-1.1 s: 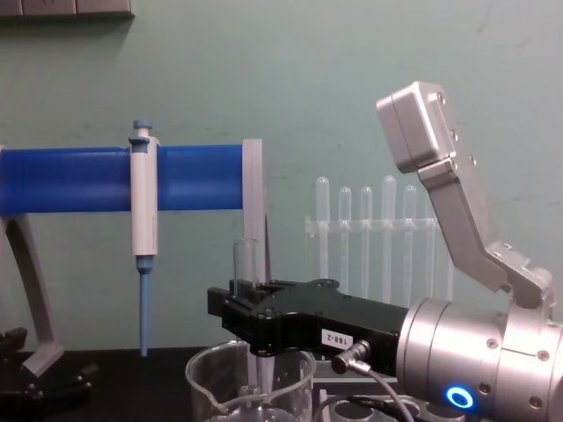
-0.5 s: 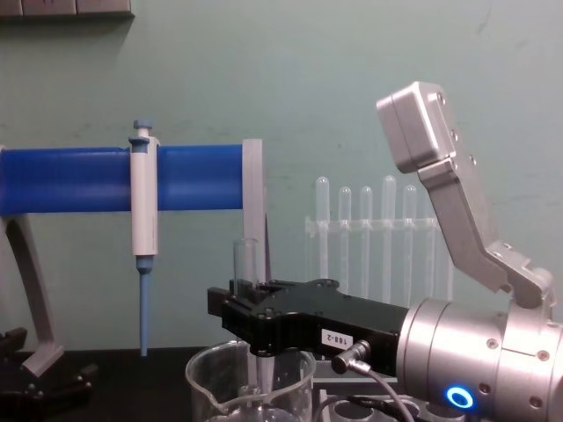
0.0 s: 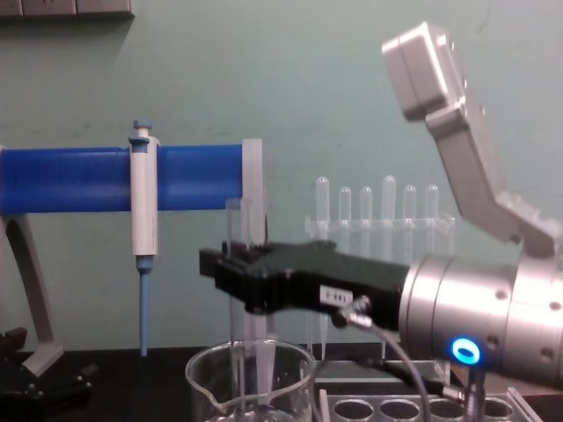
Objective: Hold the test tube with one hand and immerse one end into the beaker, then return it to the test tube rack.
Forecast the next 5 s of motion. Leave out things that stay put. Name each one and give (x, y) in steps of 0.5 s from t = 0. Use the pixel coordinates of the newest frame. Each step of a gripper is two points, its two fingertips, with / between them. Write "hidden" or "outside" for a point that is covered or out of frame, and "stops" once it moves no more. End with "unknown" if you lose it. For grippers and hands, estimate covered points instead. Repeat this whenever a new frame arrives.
glass test tube: (242, 326) (266, 232) (301, 193) (351, 235) (401, 276) (408, 305) (404, 334) (404, 358) (402, 372) (397, 380) (393, 386)
robot's right gripper: (209, 261)/(226, 254) (209, 147)/(226, 143) (294, 113)/(310, 110) (374, 178)/(390, 174) (379, 215)/(395, 210) (374, 244)/(389, 238) (370, 274)/(385, 268) (370, 299)/(385, 291) (371, 318)/(386, 311) (359, 343)/(400, 320) (477, 365)/(549, 330)

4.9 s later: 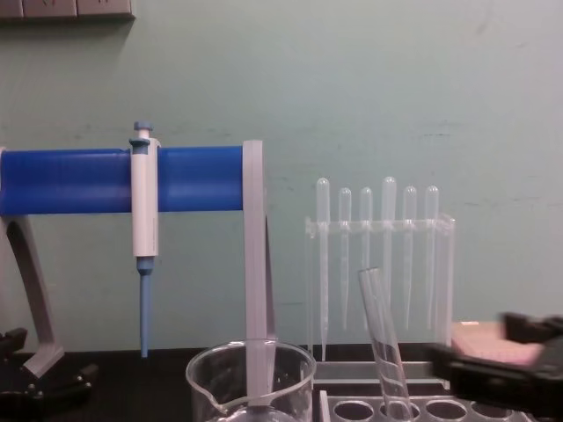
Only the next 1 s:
robot's right gripper: (433, 364)/(502, 328) outside (545, 409)/outside

